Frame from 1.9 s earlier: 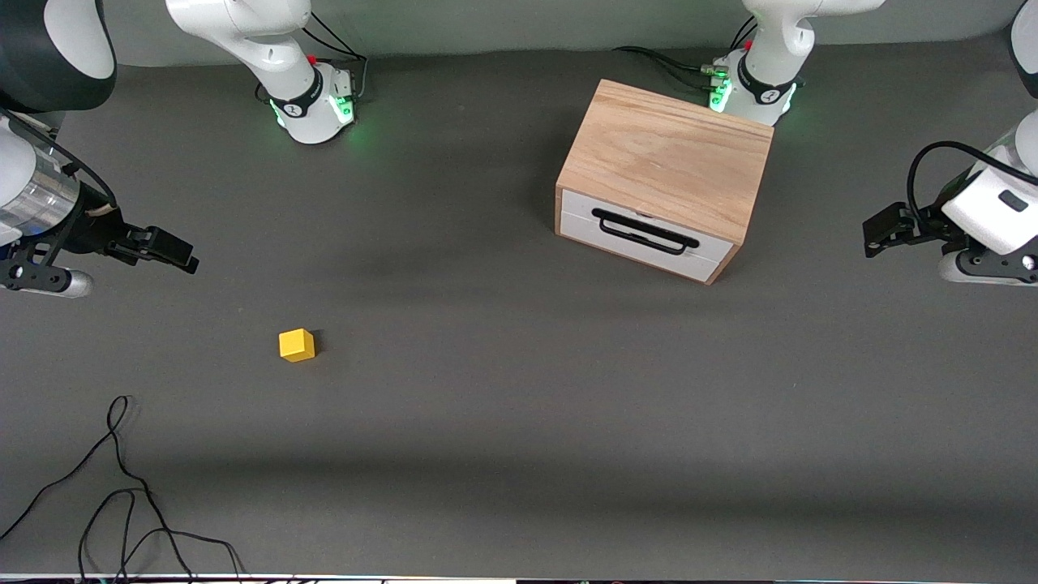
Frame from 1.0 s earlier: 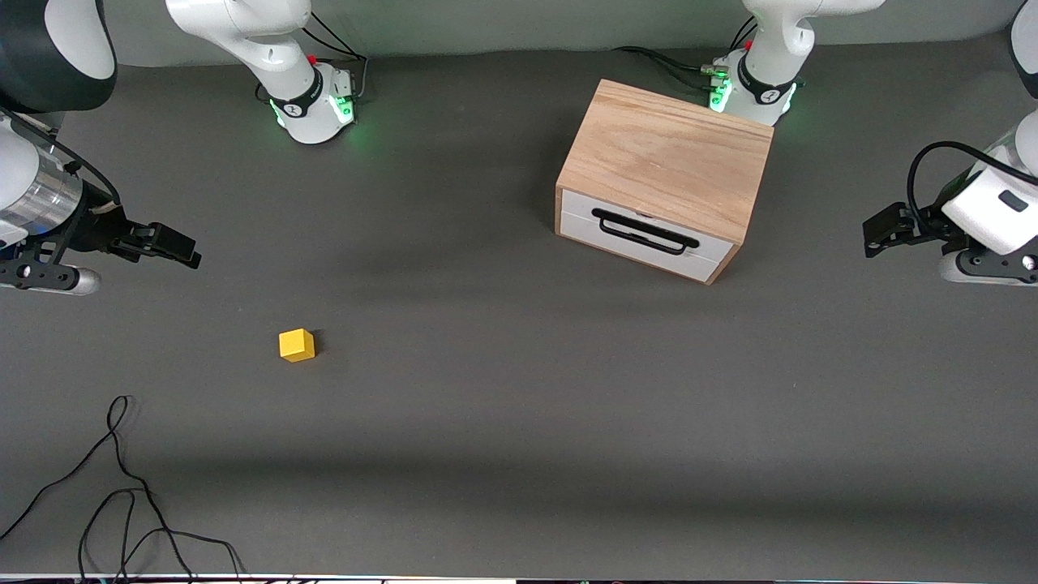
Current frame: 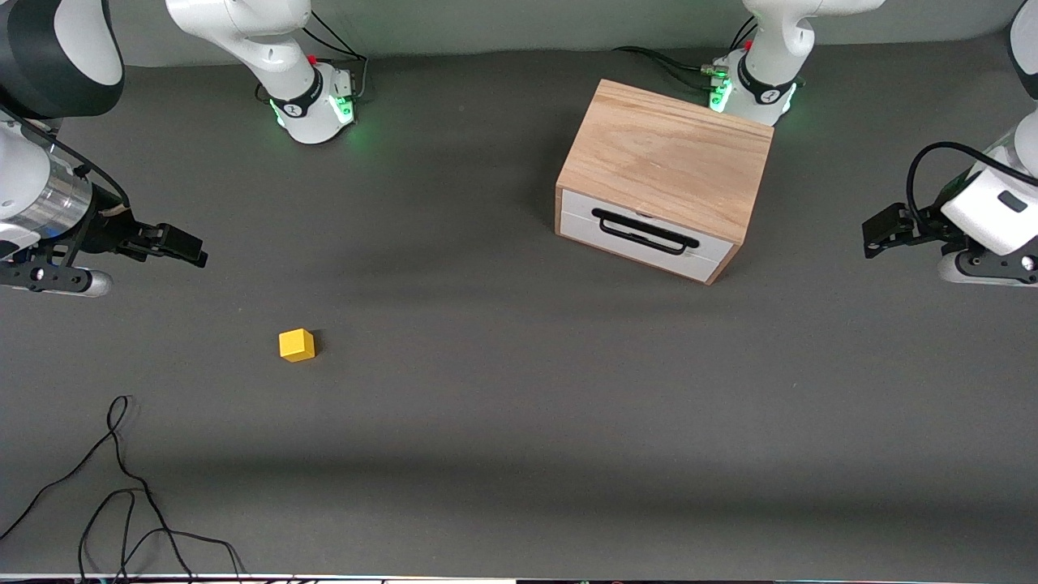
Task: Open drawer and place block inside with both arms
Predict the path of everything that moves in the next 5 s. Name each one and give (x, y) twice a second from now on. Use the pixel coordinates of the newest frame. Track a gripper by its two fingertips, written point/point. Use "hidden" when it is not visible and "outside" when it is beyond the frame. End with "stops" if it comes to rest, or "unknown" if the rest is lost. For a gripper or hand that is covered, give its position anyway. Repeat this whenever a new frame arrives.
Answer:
robot's left gripper: (870, 251)/(943, 255) (870, 252)/(942, 255) (870, 253)/(942, 256) (869, 253)/(942, 256) (869, 253)/(942, 256) (869, 253)/(942, 256) (868, 253)/(940, 256) (863, 252)/(935, 256) (746, 234)/(813, 230) (659, 233)/(701, 193) (668, 231)/(690, 178)

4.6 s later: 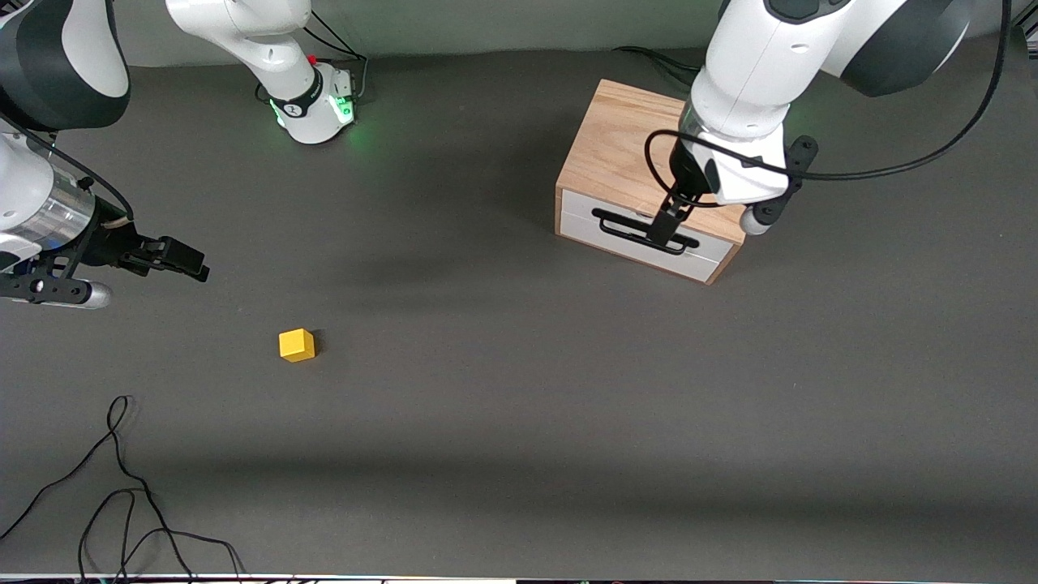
white-fronted wooden drawer: (659, 195) (659, 195) (659, 195) (659, 195) (659, 195) (659, 195) (659, 195) (659, 195) (657, 198) (654, 206) (651, 214)
robot's left gripper: (658, 240)/(689, 193) (669, 228)/(691, 174) (656, 241)/(678, 190) (642, 257)/(661, 208) (630, 264)/(648, 218) (628, 273)/(644, 228) (630, 274)/(646, 231) (629, 281)/(645, 239) (629, 284)/(645, 242) (625, 295)/(641, 252) (619, 307)/(635, 264)
robot's right gripper: (150, 270)/(204, 276) (146, 267)/(200, 272) (142, 265)/(197, 271) (125, 262)/(181, 267) (119, 256)/(175, 262) (115, 256)/(172, 263) (117, 258)/(173, 267) (112, 260)/(168, 269) (110, 269)/(166, 278) stops

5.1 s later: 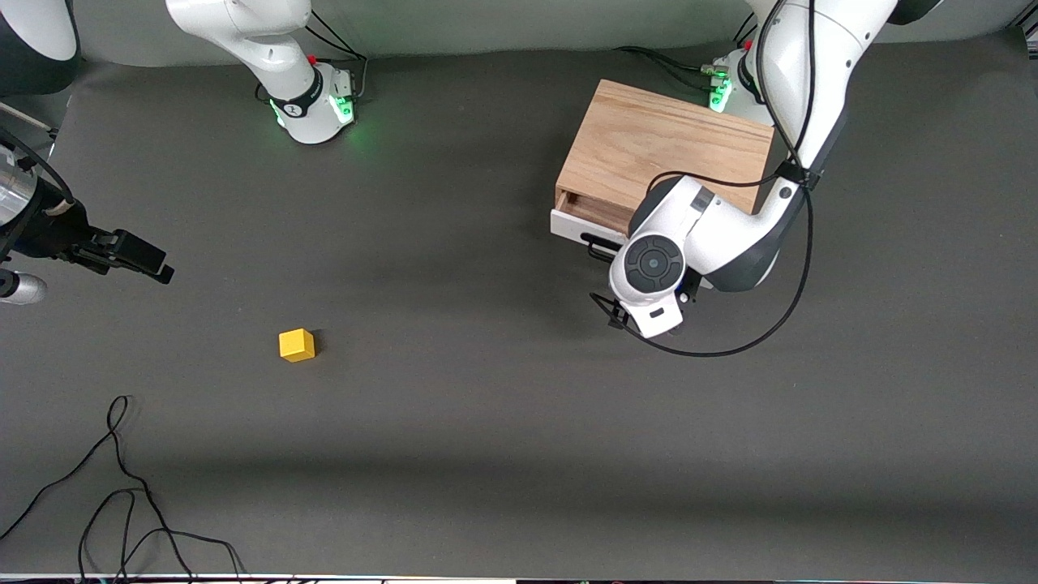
white-fronted wooden drawer: (650, 216) (647, 226) (643, 237) (639, 247) (633, 255) (628, 263) stops
robot's left gripper: (618, 310)/(633, 267) (613, 327)/(628, 283) (611, 336)/(626, 292) (607, 346)/(622, 302) (594, 358)/(610, 315) (587, 365)/(603, 321) (609, 376)/(626, 328) (685, 345)/(714, 294) (805, 284)/(859, 245) (885, 247)/(953, 231) (897, 230)/(971, 226)
robot's right gripper: (112, 269)/(168, 277) (124, 268)/(181, 275) (126, 267)/(184, 274) (128, 265)/(185, 272) (129, 266)/(186, 273) (123, 263)/(180, 271) (126, 260)/(183, 268) (127, 260)/(183, 267) (129, 267)/(185, 274) (162, 293)/(216, 296) (207, 315)/(256, 314)

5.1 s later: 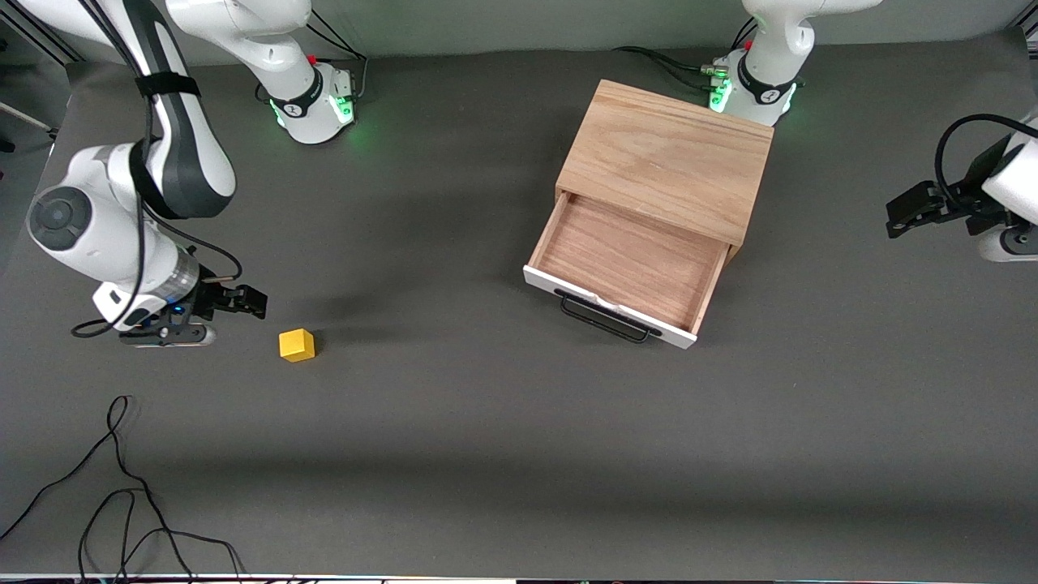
yellow block: (297, 344) (297, 344) (297, 344) (292, 346) (283, 346) (314, 316) hidden hidden (586, 251) (595, 266) (596, 266)
robot's left gripper: (893, 231)/(967, 228) (878, 231)/(950, 230) stops
robot's right gripper: (214, 315)/(262, 314) (252, 330)/(295, 326) (265, 342)/(306, 337) (275, 345)/(303, 342) (271, 351)/(296, 348) (291, 314)/(322, 315) (426, 249)/(460, 251) (549, 243)/(581, 247) (579, 247)/(607, 253) (585, 250)/(611, 257) (579, 246)/(625, 257)

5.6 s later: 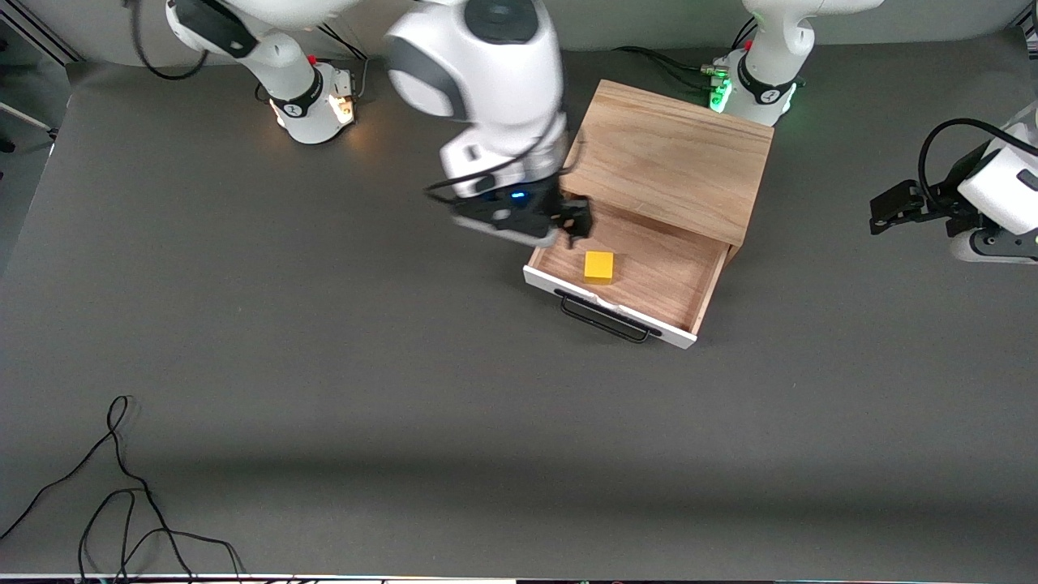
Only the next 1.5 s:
robot's right gripper: (510, 229)/(566, 245) (324, 283)/(383, 294) (161, 292)/(214, 306) (144, 278)/(190, 293)

